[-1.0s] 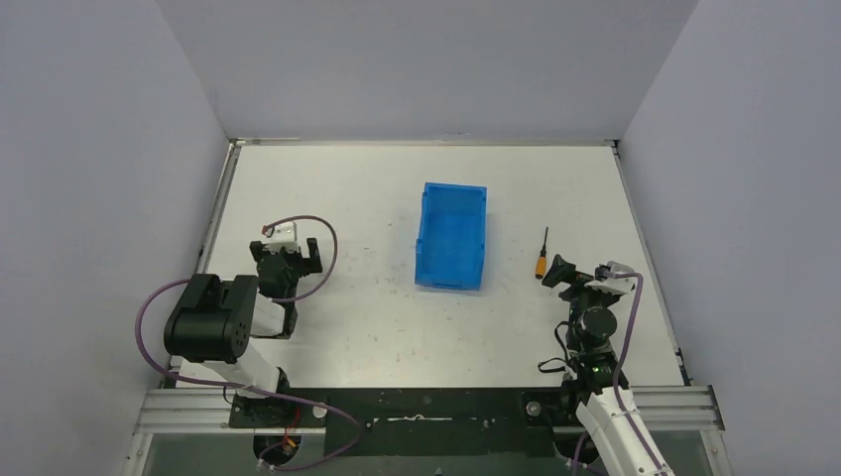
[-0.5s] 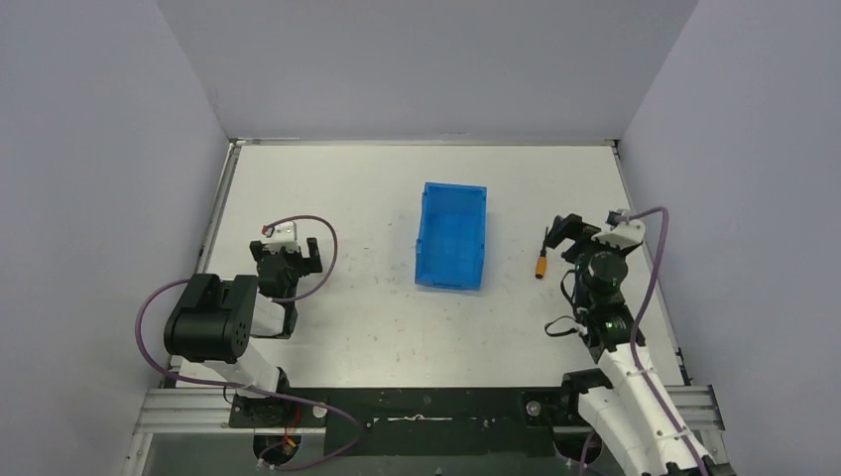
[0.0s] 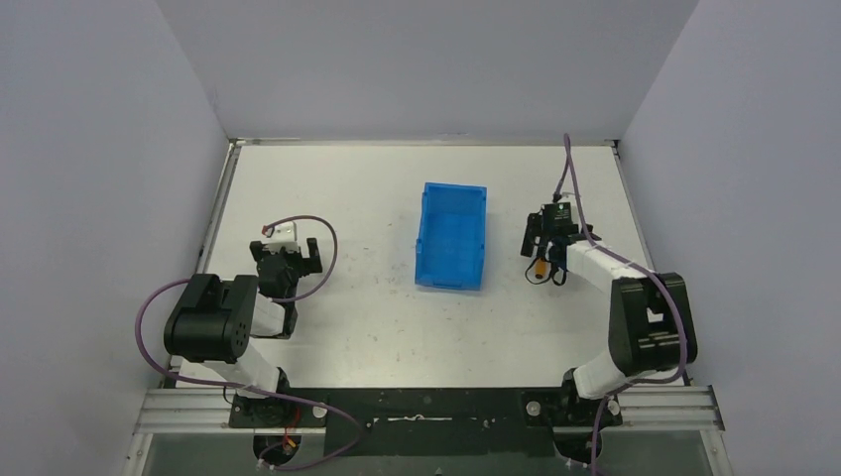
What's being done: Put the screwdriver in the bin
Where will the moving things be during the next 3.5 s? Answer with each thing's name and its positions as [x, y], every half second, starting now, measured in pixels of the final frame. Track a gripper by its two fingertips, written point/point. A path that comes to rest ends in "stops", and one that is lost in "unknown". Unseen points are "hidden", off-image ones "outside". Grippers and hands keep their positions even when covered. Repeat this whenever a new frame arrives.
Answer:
orange-handled screwdriver: [541, 255] [543, 248] [530, 220] [479, 229] [447, 247] stops
right gripper: [526, 252]/[568, 255] [539, 251]/[548, 252] [525, 221]/[535, 222] [474, 230]/[484, 230] [443, 249]/[452, 249] [434, 249]/[464, 246] [467, 208]/[518, 209] [495, 180]/[561, 184]

